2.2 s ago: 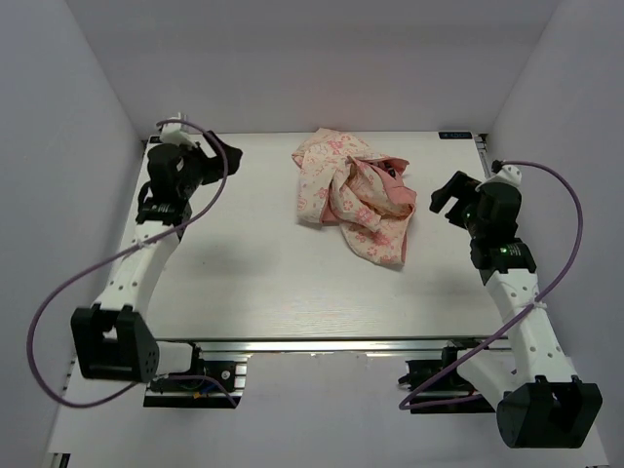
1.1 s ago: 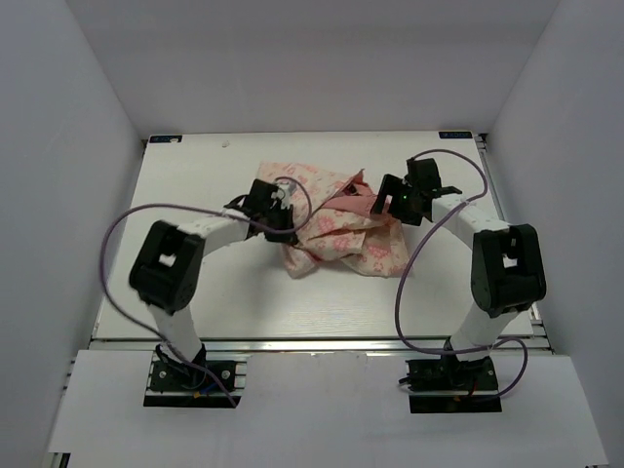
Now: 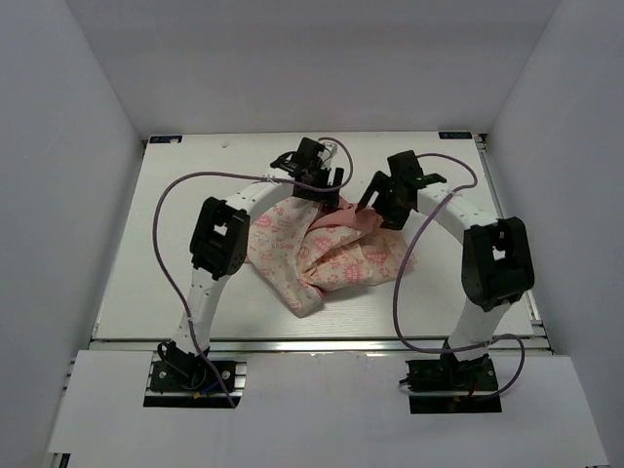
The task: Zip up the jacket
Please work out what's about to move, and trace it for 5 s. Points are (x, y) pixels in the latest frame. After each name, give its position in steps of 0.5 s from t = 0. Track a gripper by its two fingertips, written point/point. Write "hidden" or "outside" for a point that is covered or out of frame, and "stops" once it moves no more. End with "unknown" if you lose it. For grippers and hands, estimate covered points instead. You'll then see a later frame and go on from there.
pink patterned hooded jacket: (320, 248) (314, 217) (292, 152) (294, 236) (320, 229) (330, 228) (330, 228) (327, 209) (327, 203) stops
robot's left gripper: (312, 198)/(336, 203) (306, 154)/(306, 154) (184, 109)/(184, 109) (221, 81)/(221, 81) (286, 137)/(293, 136) (252, 161)/(284, 153) (256, 258)/(284, 251) (257, 210)/(282, 201) (222, 207)/(249, 193) (180, 236)/(207, 223) (194, 235)/(219, 222)
robot's right gripper: (358, 211)/(380, 226) (365, 160)/(365, 160) (398, 135)/(398, 135) (393, 79)/(393, 79) (357, 131)/(364, 132) (357, 153)/(386, 156) (358, 256)/(384, 258) (354, 213)/(380, 212) (331, 233)/(356, 229) (342, 247)/(351, 245) (348, 242)/(348, 242)

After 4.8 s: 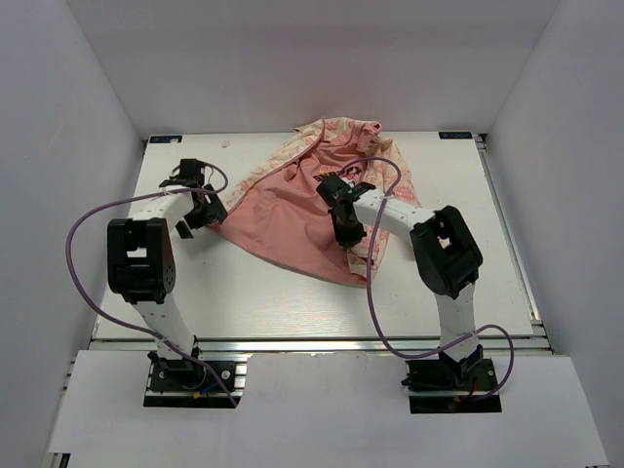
pink patterned hooded jacket: (327, 203) (326, 202) (324, 205) (324, 206) (324, 206) (324, 206) (328, 206) (333, 211) (334, 217) stops
robot's left gripper: (191, 236)/(218, 223) (200, 227)/(216, 218) (223, 214)/(223, 214) (204, 218)/(232, 204) (201, 231)/(221, 219) (207, 221)/(214, 217) (222, 212)/(222, 212) (311, 240)/(311, 240) (304, 301)/(335, 309) (280, 250)/(311, 248) (266, 267)/(293, 264)
robot's right gripper: (348, 246)/(350, 246) (343, 232)/(343, 232) (359, 245)/(359, 245) (356, 260)/(383, 259) (359, 250)/(387, 250) (366, 251)/(395, 251) (367, 249)/(397, 250) (379, 261)/(408, 264) (372, 268)/(400, 267) (350, 266)/(375, 261) (353, 270)/(361, 268)

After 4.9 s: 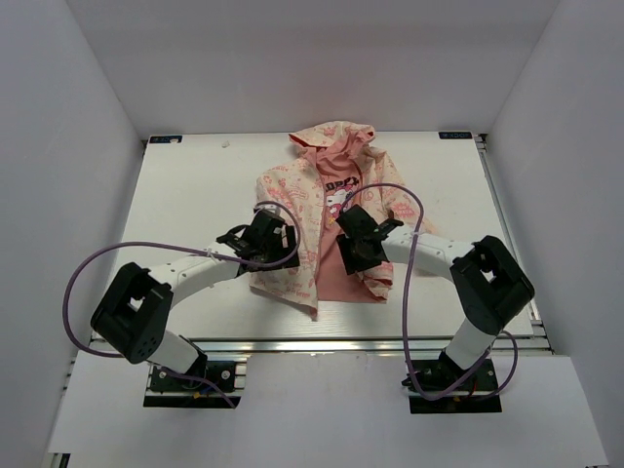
robot's left gripper: (270, 265)/(298, 261) (258, 274)/(282, 270) (256, 274)/(280, 269) (251, 272)/(279, 267) (260, 269)/(289, 265) (285, 285)/(315, 288) (285, 297)/(315, 303) (282, 307)/(294, 310) (279, 308)/(307, 316) (293, 314)/(299, 316) (308, 298)/(308, 298)
robot's right gripper: (350, 270)/(363, 266) (355, 265)/(355, 265) (359, 314)/(364, 313) (355, 300)/(369, 296) (349, 316)/(364, 311) (351, 311)/(355, 310) (350, 306)/(350, 306) (351, 306)/(351, 306) (352, 309)/(352, 309) (353, 311)/(353, 311) (342, 293)/(342, 293)

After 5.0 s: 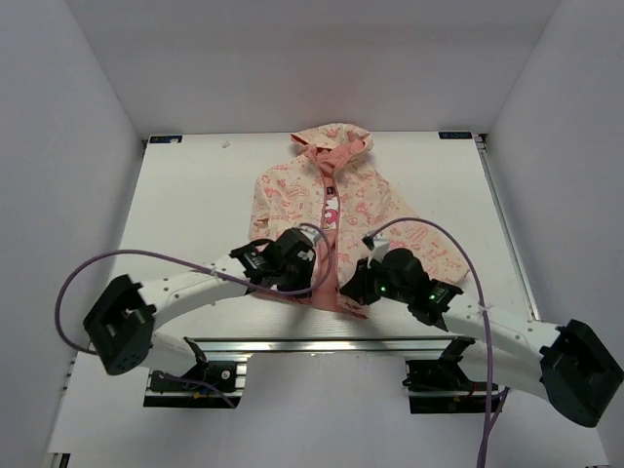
robot's left gripper: (309, 294)/(309, 294) (315, 249)/(315, 249) (325, 248)/(325, 248) (326, 249)/(326, 249) (325, 243)/(325, 243) stops
robot's right gripper: (341, 289)/(341, 289) (340, 259)/(340, 259) (334, 258)/(334, 258) (334, 255)/(334, 255) (333, 252)/(333, 252) stops

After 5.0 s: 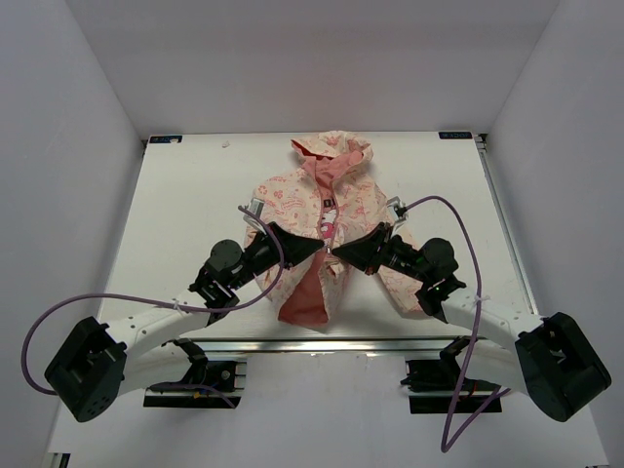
robot's left gripper: (323, 241)/(323, 241) (324, 240)/(324, 240) (324, 241)/(324, 241) (324, 242)/(324, 242) (325, 243)/(325, 243) (323, 246)/(327, 246) (320, 245)/(326, 245) (323, 247)/(323, 247) (322, 248)/(322, 248) (321, 259)/(321, 259) (321, 268)/(321, 268)

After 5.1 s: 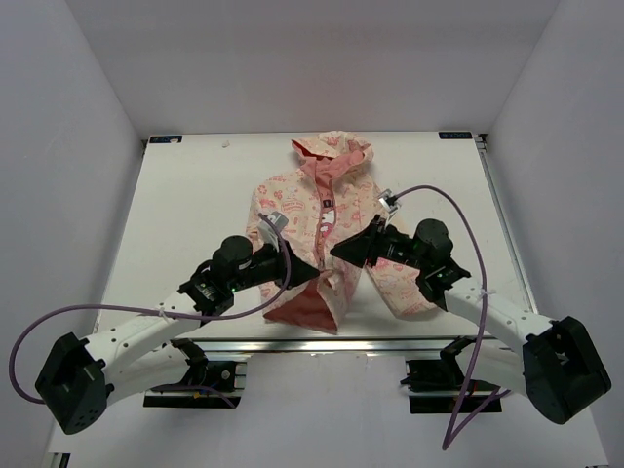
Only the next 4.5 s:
robot's left gripper: (319, 271)/(319, 271) (311, 274)/(311, 274) (306, 273)/(306, 273) (309, 279)/(309, 279) (309, 274)/(309, 274) (305, 273)/(305, 273) (296, 279)/(312, 277) (299, 266)/(312, 262) (304, 265)/(313, 263) (304, 261)/(314, 260)
robot's right gripper: (330, 249)/(334, 246) (326, 253)/(332, 237) (320, 278)/(319, 259) (317, 278)/(315, 262) (314, 278)/(312, 273) (312, 274)/(312, 274) (308, 275)/(308, 275) stops

